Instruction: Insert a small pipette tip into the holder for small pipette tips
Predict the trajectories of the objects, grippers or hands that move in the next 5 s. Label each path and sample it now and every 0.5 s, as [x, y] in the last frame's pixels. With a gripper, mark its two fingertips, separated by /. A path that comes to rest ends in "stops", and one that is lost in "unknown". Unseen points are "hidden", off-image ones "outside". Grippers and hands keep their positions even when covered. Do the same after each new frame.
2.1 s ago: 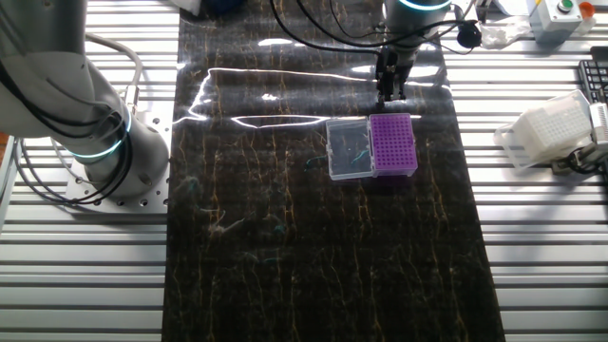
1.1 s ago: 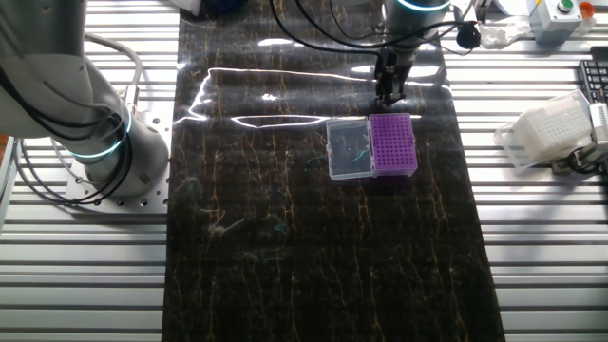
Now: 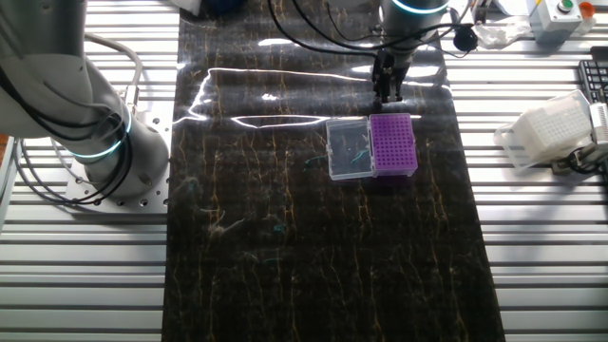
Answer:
gripper: [380, 104]/[380, 104] [380, 103]/[380, 104] [378, 101]/[380, 108] [378, 103]/[378, 106] [378, 104]/[378, 105] [379, 101]/[380, 103] [381, 96]/[381, 97] [382, 91]/[382, 92] [384, 93]/[385, 94] [387, 95]/[387, 97] [386, 99]/[387, 100]

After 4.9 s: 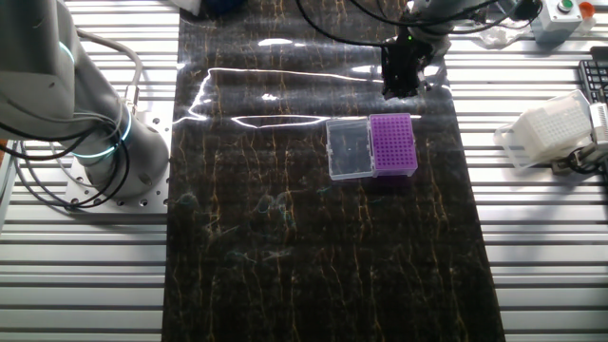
small clear pipette tip: hidden [382, 107] [381, 117] [392, 132] [393, 136] [393, 137] [393, 136] [393, 136] [391, 134] [389, 138] [385, 139]
gripper: [387, 98]/[388, 99] [383, 106]/[384, 107] [382, 114]/[383, 115] [394, 133]/[395, 134] [395, 135]/[396, 136] [394, 135]/[395, 136] [394, 135]/[396, 136] [394, 132]/[396, 132] [392, 131]/[394, 131] [390, 136]/[392, 136] [386, 137]/[388, 137]

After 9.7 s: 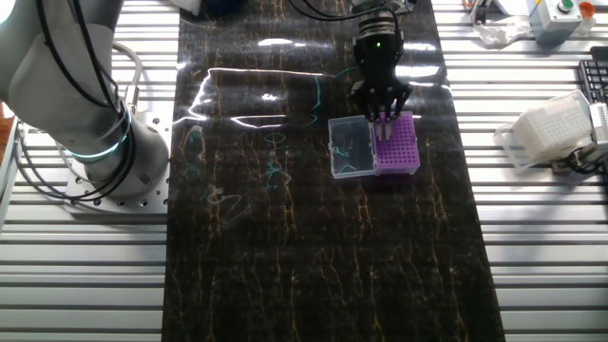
gripper: [385, 140]/[387, 140] [386, 139]/[388, 139] [385, 139]/[390, 138] [378, 132]/[398, 130] [383, 129]/[388, 128] [381, 126]/[385, 126] [380, 125]/[384, 126] [381, 125]/[385, 125] [381, 125]/[385, 126] [386, 105]/[386, 105] [388, 89]/[388, 89]

